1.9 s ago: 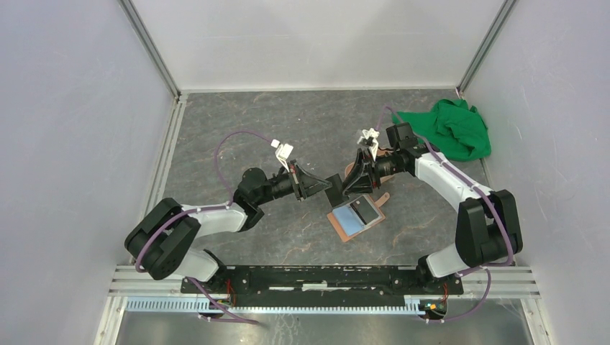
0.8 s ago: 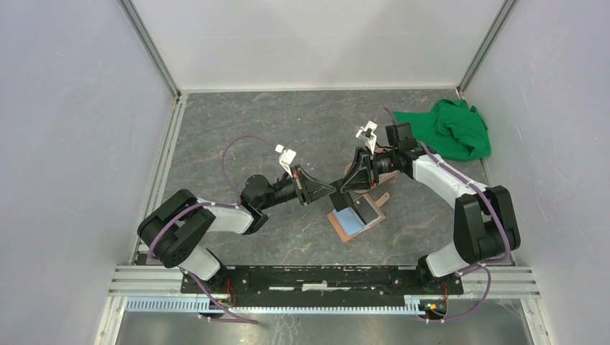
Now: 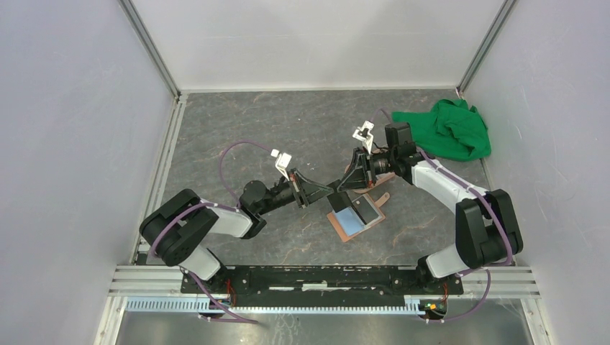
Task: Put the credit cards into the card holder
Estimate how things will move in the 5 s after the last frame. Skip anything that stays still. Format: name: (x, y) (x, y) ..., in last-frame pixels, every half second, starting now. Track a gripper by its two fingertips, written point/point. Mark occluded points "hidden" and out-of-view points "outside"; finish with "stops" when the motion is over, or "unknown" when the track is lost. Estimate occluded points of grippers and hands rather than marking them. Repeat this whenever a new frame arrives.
black credit card: (339, 196) (349, 187) (362, 207) (363, 210) (363, 210) (363, 211) (363, 215) (362, 217) (358, 218) (354, 219) (352, 220)
robot's left gripper: (333, 189)/(333, 189) (319, 190)/(325, 191) (338, 215)/(341, 215) (348, 218)/(349, 218) (343, 223)/(343, 223) stops
robot's right gripper: (337, 188)/(337, 188) (347, 178)/(347, 178) (363, 198)/(363, 198) (363, 201)/(363, 201) (363, 201)/(363, 201) (361, 204)/(361, 204) (363, 208)/(363, 208) (360, 210)/(360, 210) (357, 211)/(357, 211) (353, 212)/(353, 212) (348, 213)/(351, 211)

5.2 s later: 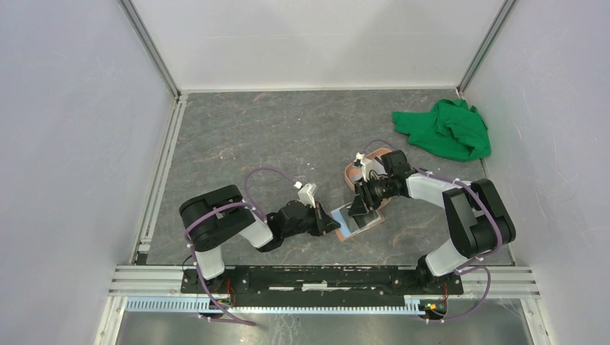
robot's left gripper: (339, 224)/(339, 224) (338, 224)/(338, 224) (351, 222)/(351, 222) (368, 222)/(369, 222) (366, 218)/(367, 218) (368, 218)/(368, 218) (372, 219)/(372, 219) (369, 217)/(369, 217) (366, 216)/(366, 216) (363, 215)/(363, 215) (361, 213)/(361, 213)
robot's right gripper: (349, 213)/(353, 209) (348, 214)/(353, 208) (348, 214)/(353, 208) (347, 215)/(351, 210) (347, 214)/(351, 209) (347, 214)/(351, 208) (346, 213)/(351, 207) (347, 211)/(353, 204) (349, 211)/(355, 202) (353, 210)/(360, 203) (360, 207)/(366, 200)

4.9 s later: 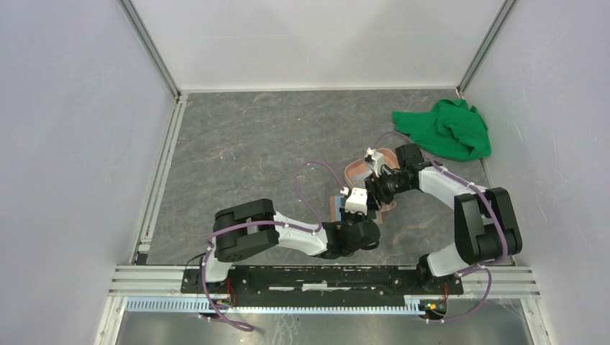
robot's left gripper: (361, 214)/(361, 214) (356, 208)/(361, 209) (324, 213)/(334, 214) (330, 219)/(339, 220) (331, 217)/(340, 218) (331, 215)/(339, 216) (330, 218)/(339, 218) (325, 217)/(336, 216) (330, 216)/(342, 214) (324, 219)/(338, 215) (330, 221)/(339, 215)
robot's right gripper: (360, 209)/(366, 202) (364, 194)/(364, 194) (360, 209)/(360, 209) (356, 210)/(356, 210) (353, 207)/(353, 206) (354, 209)/(355, 208) (353, 208)/(353, 207) (367, 202)/(368, 198) (372, 204)/(373, 201) stops

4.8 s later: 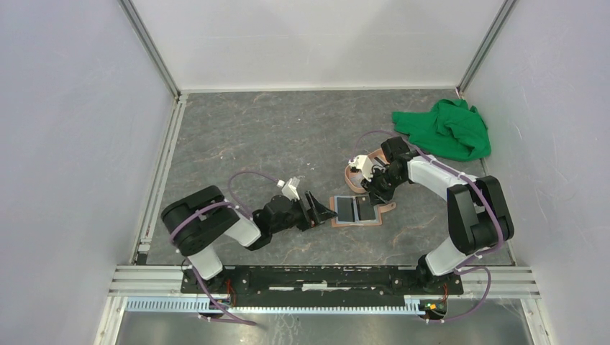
brown leather card holder: (356, 211) (358, 210) (359, 210) (363, 208) (368, 207) (368, 207) (371, 207) (375, 207) stops
robot's left gripper: (325, 220)/(336, 215) (337, 221)/(343, 214) (343, 220)/(349, 214) (345, 216)/(350, 211) (356, 208)/(359, 204) (359, 212)/(362, 208) (361, 211)/(364, 208) (373, 206)/(376, 204) (377, 212)/(383, 211) stops
robot's right gripper: (372, 204)/(373, 202) (372, 204)/(373, 202) (372, 204)/(373, 201) (372, 204)/(373, 201) (372, 204)/(373, 201) (378, 203)/(380, 199) (385, 197)/(387, 191) (396, 191)/(400, 185) (397, 183)/(406, 173) (400, 195)/(406, 191) (400, 201)/(404, 198)

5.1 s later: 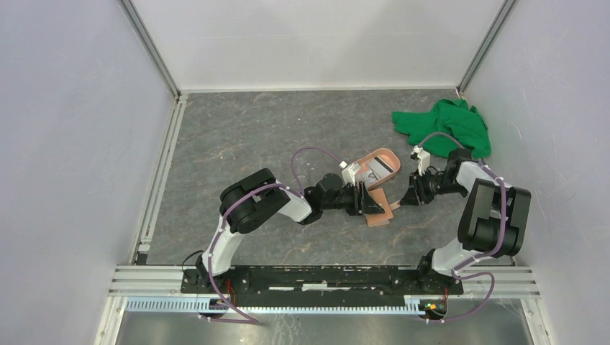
brown leather card holder: (376, 207) (376, 207) (376, 206) (376, 205) (374, 207) (372, 209) (373, 211) (372, 212) (371, 215) stops
robot's left gripper: (378, 212)/(384, 212) (378, 212)/(384, 212) (375, 205)/(383, 207) (359, 200)/(364, 202) (351, 200)/(356, 203) (359, 197)/(362, 199) (359, 201)/(362, 202) stops
robot's right gripper: (400, 202)/(404, 199) (400, 203)/(402, 202) (401, 199)/(401, 199) (395, 194)/(395, 194) (376, 198)/(376, 198) (374, 191)/(374, 191) (374, 194)/(374, 194) (373, 203)/(373, 203) (371, 208)/(371, 208) stops

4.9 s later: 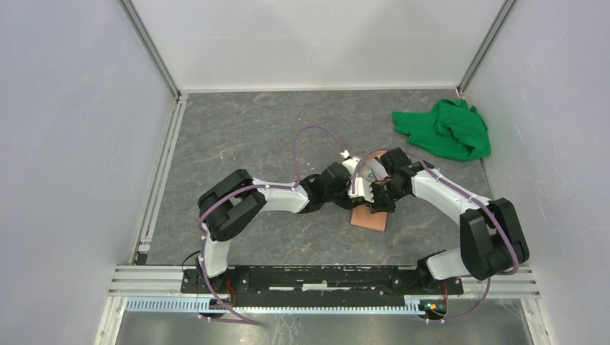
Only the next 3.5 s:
brown leather card holder: (369, 217) (369, 217) (369, 217) (369, 217) (370, 216) (369, 216) (357, 213) (357, 213)
robot's left gripper: (360, 202)/(361, 202) (360, 202)/(360, 202) (360, 202)/(361, 203) (358, 202)/(361, 203) (350, 191)/(357, 195) (295, 187)/(315, 198) (292, 194)/(310, 205) (283, 148)/(303, 154)
robot's right gripper: (370, 212)/(370, 212) (370, 213)/(370, 213) (370, 215)/(370, 215) (373, 224)/(370, 214) (381, 203)/(382, 193) (392, 227)/(392, 227) (378, 202)/(378, 199) (395, 144)/(420, 118)

